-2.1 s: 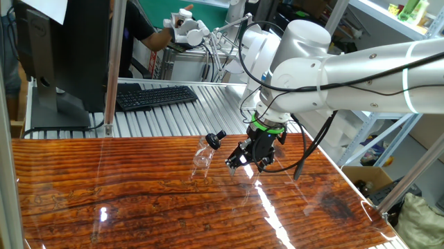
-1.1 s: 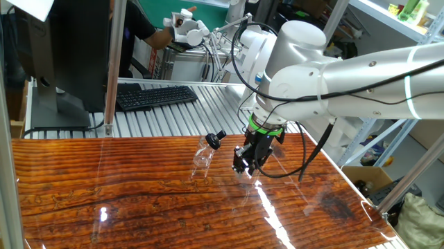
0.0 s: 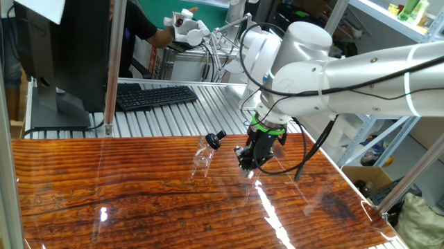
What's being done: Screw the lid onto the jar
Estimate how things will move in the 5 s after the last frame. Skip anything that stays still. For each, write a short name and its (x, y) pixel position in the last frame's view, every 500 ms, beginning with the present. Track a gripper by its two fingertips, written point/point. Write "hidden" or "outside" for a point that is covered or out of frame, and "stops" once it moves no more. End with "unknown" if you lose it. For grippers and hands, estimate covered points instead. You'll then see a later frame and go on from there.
gripper: (243, 176)/(243, 176) (241, 168)/(241, 168) (239, 158)/(239, 158) (238, 151)/(238, 151) (236, 151)/(236, 151) (234, 152)/(234, 152) stops

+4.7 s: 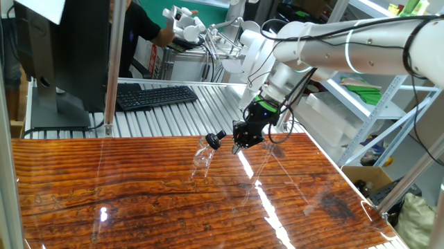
gripper: (233, 153)/(233, 153) (233, 154)/(233, 154) (233, 154)/(233, 154) (232, 153)/(232, 153) (232, 153)/(232, 153) (231, 147)/(231, 147) (230, 142)/(230, 142) (229, 136)/(229, 136) (228, 134)/(228, 134) (227, 131)/(227, 131) (225, 132)/(225, 132)

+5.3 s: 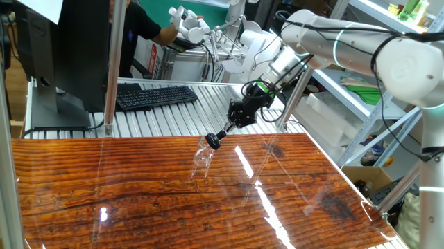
gripper: (225, 131)/(225, 131) (221, 130)/(227, 134) (219, 130)/(227, 136) (218, 130)/(226, 137) (217, 131)/(225, 138) (216, 134)/(225, 141) (218, 135)/(222, 138) (218, 135)/(223, 139) (217, 132)/(221, 136) stops

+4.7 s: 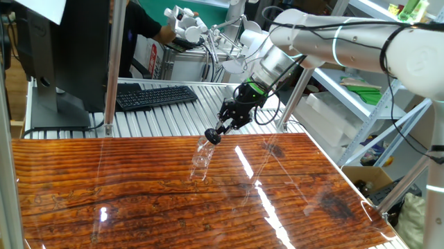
gripper: (217, 130)/(222, 133) (216, 130)/(222, 133) (214, 129)/(220, 131) (212, 130)/(218, 131) (211, 131)/(217, 132) (209, 131)/(216, 132) stops

